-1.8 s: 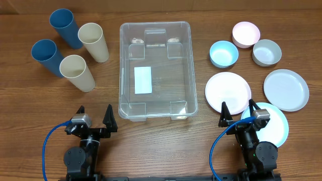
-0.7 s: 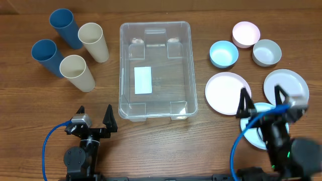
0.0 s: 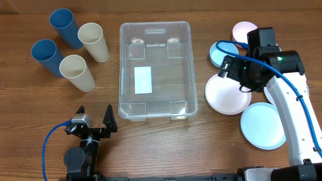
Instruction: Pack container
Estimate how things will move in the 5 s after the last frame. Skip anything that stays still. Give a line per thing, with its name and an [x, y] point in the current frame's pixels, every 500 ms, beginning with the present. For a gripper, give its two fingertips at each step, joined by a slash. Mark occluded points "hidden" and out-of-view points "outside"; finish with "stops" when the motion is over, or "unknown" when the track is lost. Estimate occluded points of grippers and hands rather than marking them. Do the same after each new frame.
pink plate: [228, 93] [228, 93] [228, 93] [228, 93] [228, 93] [224, 94] [220, 91] [227, 61] [196, 61] [166, 83] [163, 90]
robot's right gripper: [221, 72]/[246, 83] [237, 89]/[258, 106] [225, 106]/[239, 125] [224, 109]/[231, 121] [228, 111]/[232, 118] [230, 115]/[230, 116] [234, 110]/[234, 110] [247, 82]/[247, 82] [213, 63]/[213, 63] [185, 88]/[185, 88] [185, 89]/[185, 89]

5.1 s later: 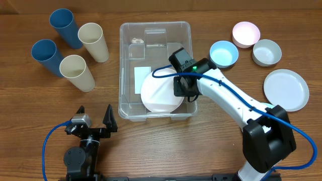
light blue plate: [265, 126] [265, 126] [265, 126] [265, 126] [265, 126] [265, 126] [265, 126] [265, 126] [265, 126] [265, 126] [261, 119]
robot's right gripper: [185, 92]/[185, 92] [178, 94]/[190, 94] [204, 74]/[217, 76] [216, 90]/[228, 93] [200, 95]/[212, 97] [230, 83]/[242, 89] [274, 94]/[284, 104] [270, 114]/[276, 126] [243, 101]/[253, 112] [240, 109]/[249, 117] [244, 114]/[244, 115]

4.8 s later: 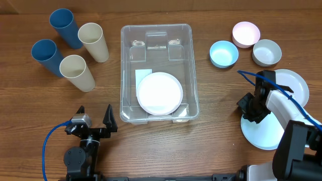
light blue plate: [265, 126] [255, 107] [245, 89] [234, 70] [185, 74] [165, 78] [160, 84] [160, 88] [160, 93] stops
robot's right gripper: [241, 112]/[245, 116] [244, 114]/[244, 114] [247, 88]/[247, 88] [209, 71]/[209, 71] [174, 90]/[174, 90] [150, 100]/[150, 100] [149, 99]/[149, 99] [149, 103]/[155, 96] [148, 84]/[155, 78] [163, 53]/[181, 48] [307, 53]/[318, 75]

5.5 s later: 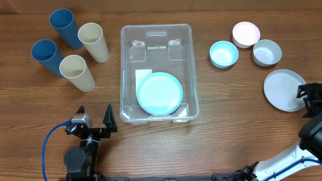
grey plate: [286, 90] [287, 92] [283, 86] [253, 56] [208, 69] [161, 95] stops
robot's right gripper: [299, 99]/[306, 117] [292, 115]/[292, 115] [289, 109]/[289, 109] [282, 76]/[282, 76] [204, 87]/[204, 87] [185, 94]/[185, 94] [182, 87]/[182, 87] [176, 89]/[183, 89] [191, 48]/[203, 48] [231, 44]/[242, 51] [230, 64]/[233, 66]

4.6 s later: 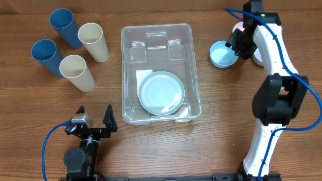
light blue bowl: [224, 54] [222, 55] [207, 46] [178, 40] [166, 52] [170, 55] [173, 57] stops
grey bowl: [267, 53] [267, 53] [267, 53] [267, 53] [267, 53] [267, 53] [267, 53] [265, 54] [262, 56] [264, 37] [208, 27]
robot's right gripper: [229, 50]/[239, 57] [231, 65]/[231, 65] [233, 49]/[233, 49] [177, 44]/[177, 44] [182, 50]/[182, 50] [179, 53]/[187, 52] [173, 29]/[186, 28] [273, 33]/[281, 43] [268, 65]/[272, 70] [273, 61]/[273, 61] [206, 27]/[206, 27]

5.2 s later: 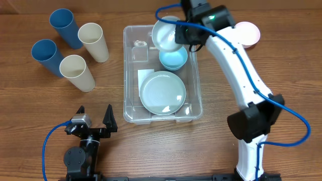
grey bowl: [169, 34] [174, 56] stops
pink bowl: [246, 35] [246, 35] [246, 35] [246, 35] [240, 36] [231, 3] [173, 36] [173, 54] stops
robot's left gripper: [83, 109]/[108, 107] [83, 109]/[108, 107] [83, 109]/[108, 107] [83, 109]/[108, 107] [83, 109]/[108, 107] [83, 109]/[108, 107] [83, 109]/[108, 107] [83, 109]/[108, 107] [83, 109]/[108, 107] [89, 106]/[116, 110] [94, 54]/[120, 54]
robot's right gripper: [187, 37]/[187, 37] [181, 49]/[191, 49] [218, 8]/[234, 18] [250, 28]/[262, 39] [249, 46]/[249, 46] [243, 14]/[243, 14] [190, 40]/[190, 40] [187, 52]/[193, 53] [271, 13]/[290, 36] [295, 17]/[310, 43] [294, 17]/[310, 43]

